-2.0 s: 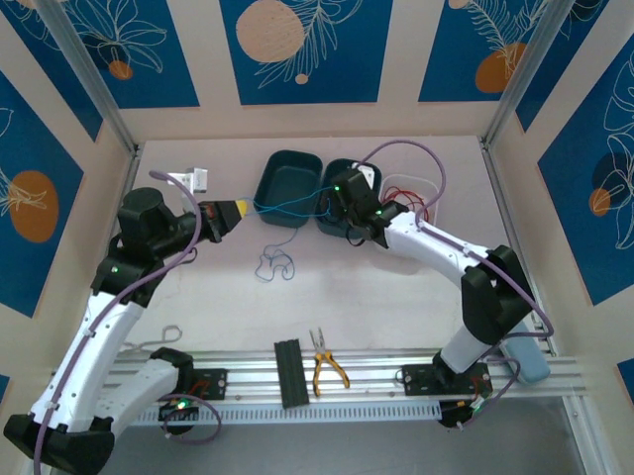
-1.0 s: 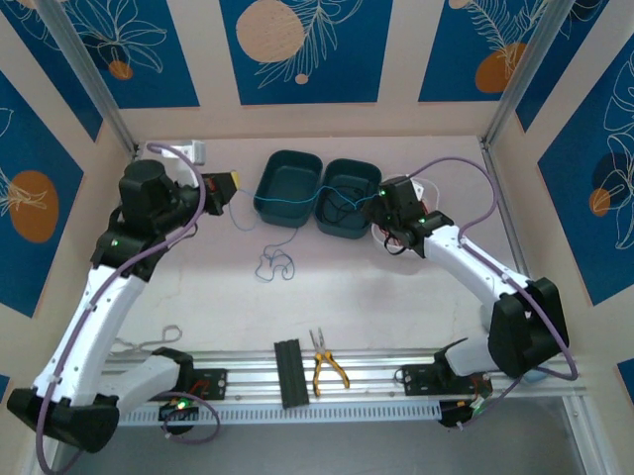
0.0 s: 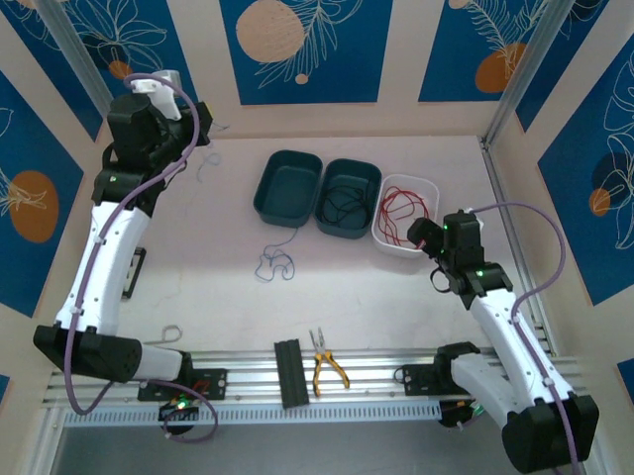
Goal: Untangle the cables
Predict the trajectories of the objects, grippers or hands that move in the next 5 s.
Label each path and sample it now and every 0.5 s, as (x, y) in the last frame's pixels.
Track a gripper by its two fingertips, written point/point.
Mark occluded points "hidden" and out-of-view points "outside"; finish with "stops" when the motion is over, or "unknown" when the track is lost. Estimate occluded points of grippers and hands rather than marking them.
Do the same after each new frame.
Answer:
thin blue cable: (207, 153) (233, 158) (260, 162) (283, 169) (291, 183) stops
robot's left gripper: (205, 106)/(205, 106) (228, 108)/(228, 108) (249, 112)/(249, 112) (273, 133)/(273, 133) (281, 164)/(281, 164) (284, 172)/(285, 172) (276, 176)/(299, 180) (261, 156)/(294, 162) (224, 206)/(259, 203) (212, 260)/(242, 251) (211, 280)/(240, 268)
robot's right gripper: (421, 228)/(451, 249) (415, 222)/(446, 240) (410, 224)/(441, 241) (410, 226)/(441, 243) (409, 230)/(441, 247) (409, 231)/(440, 248) (406, 233)/(438, 249) (394, 236)/(427, 250) (330, 252)/(359, 251) (293, 263)/(313, 259) (283, 267)/(296, 265)

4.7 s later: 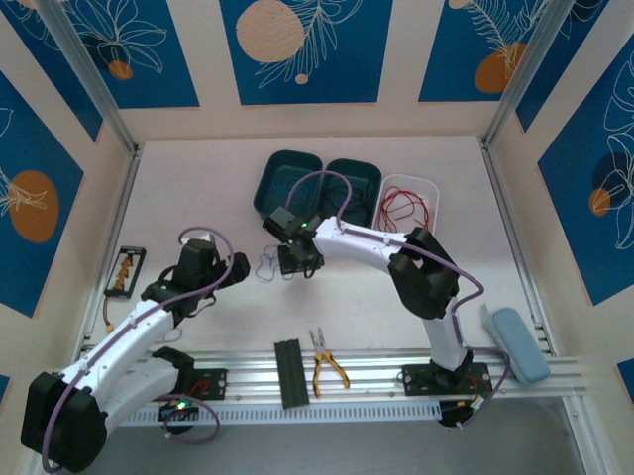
thin blue cable: (276, 260) (276, 260) (276, 262) (275, 265) (274, 267) (276, 267) (277, 267) (286, 264) (287, 263) (290, 262) (298, 260)
robot's left gripper: (211, 273)/(241, 262) (212, 281)/(241, 269) (215, 282)/(243, 269) (230, 281)/(249, 271) (241, 282)/(257, 276) (243, 281)/(257, 277) (244, 280)/(258, 276) (265, 263)/(280, 260) (271, 269)/(283, 268) (273, 266)/(273, 266) (252, 244)/(252, 244)
robot's right gripper: (291, 267)/(307, 264) (280, 267)/(293, 265) (287, 270)/(292, 269) (287, 270)/(287, 270) (283, 268)/(283, 268) (281, 268)/(282, 268) (283, 269)/(283, 269) (293, 265)/(293, 265) (293, 267)/(293, 267) (293, 268)/(293, 268) (321, 268)/(321, 268)

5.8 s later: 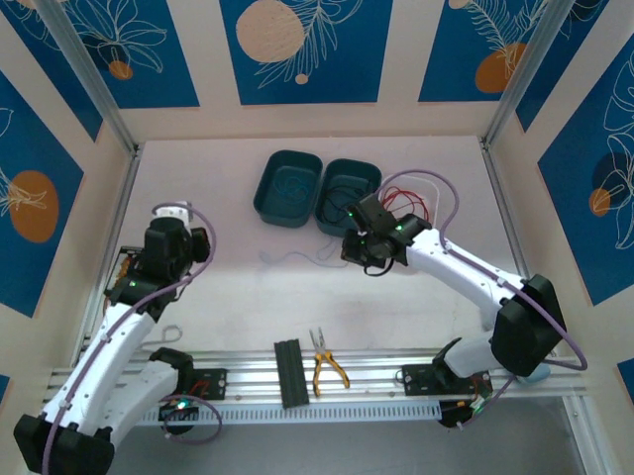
thin blue cable: (313, 255) (319, 260) (324, 264) (330, 268) (331, 268) (329, 266) (309, 249) (276, 189) (283, 180) (288, 178) (290, 186)
robot's left gripper: (198, 231)/(198, 231) (203, 195)/(207, 195) (239, 235)/(261, 234) (292, 241)/(311, 254) (312, 255)/(322, 269) (316, 264)/(316, 264) (290, 229)/(290, 229) (248, 162)/(248, 162) (253, 132)/(253, 132) (266, 141)/(266, 141) (276, 164)/(276, 164)
robot's right gripper: (349, 254)/(353, 255) (351, 253)/(362, 256) (349, 277)/(365, 279) (363, 266)/(393, 278) (376, 265)/(407, 280) (378, 266)/(408, 281) (385, 260)/(418, 277) (391, 255)/(424, 272) stops

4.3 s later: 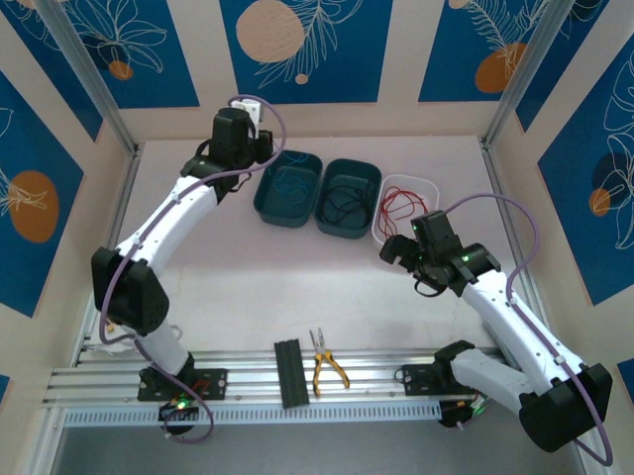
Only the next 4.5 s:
thin blue cable: (287, 174) (290, 184) stops
robot's left gripper: (263, 136)/(263, 136) (273, 155)/(273, 155) (281, 175)/(281, 175) (283, 186)/(288, 185) (267, 166)/(295, 167) (212, 189)/(251, 188) (164, 246)/(204, 239) (170, 247)/(207, 243) (179, 236)/(214, 236) (187, 226)/(219, 228)
robot's right gripper: (391, 253)/(424, 270) (389, 254)/(422, 272) (389, 255)/(422, 272) (388, 255)/(421, 273) (388, 254)/(421, 272) (399, 247)/(433, 264) (410, 242)/(447, 253) (415, 235)/(452, 240) (418, 231)/(452, 236) (412, 228)/(444, 231)

